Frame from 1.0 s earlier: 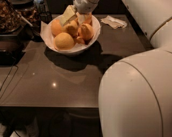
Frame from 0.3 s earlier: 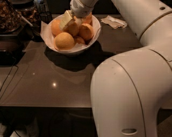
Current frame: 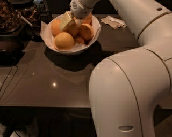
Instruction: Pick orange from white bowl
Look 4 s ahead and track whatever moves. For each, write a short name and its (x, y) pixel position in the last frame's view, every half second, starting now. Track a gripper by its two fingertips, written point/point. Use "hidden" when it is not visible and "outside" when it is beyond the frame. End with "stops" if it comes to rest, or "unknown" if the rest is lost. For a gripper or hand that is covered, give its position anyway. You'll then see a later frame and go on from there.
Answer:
orange: (70, 28) (70, 28) (69, 25) (66, 21) (64, 16) (66, 18) (68, 19) (69, 21) (71, 20)
robot gripper: (61, 31)/(78, 27) (62, 31)/(77, 27) (60, 27)/(76, 24) (58, 21)/(74, 19) (56, 16)/(72, 14) (58, 17)/(74, 16) (60, 19)/(76, 18) (61, 20)/(79, 19) (62, 19)/(80, 20)

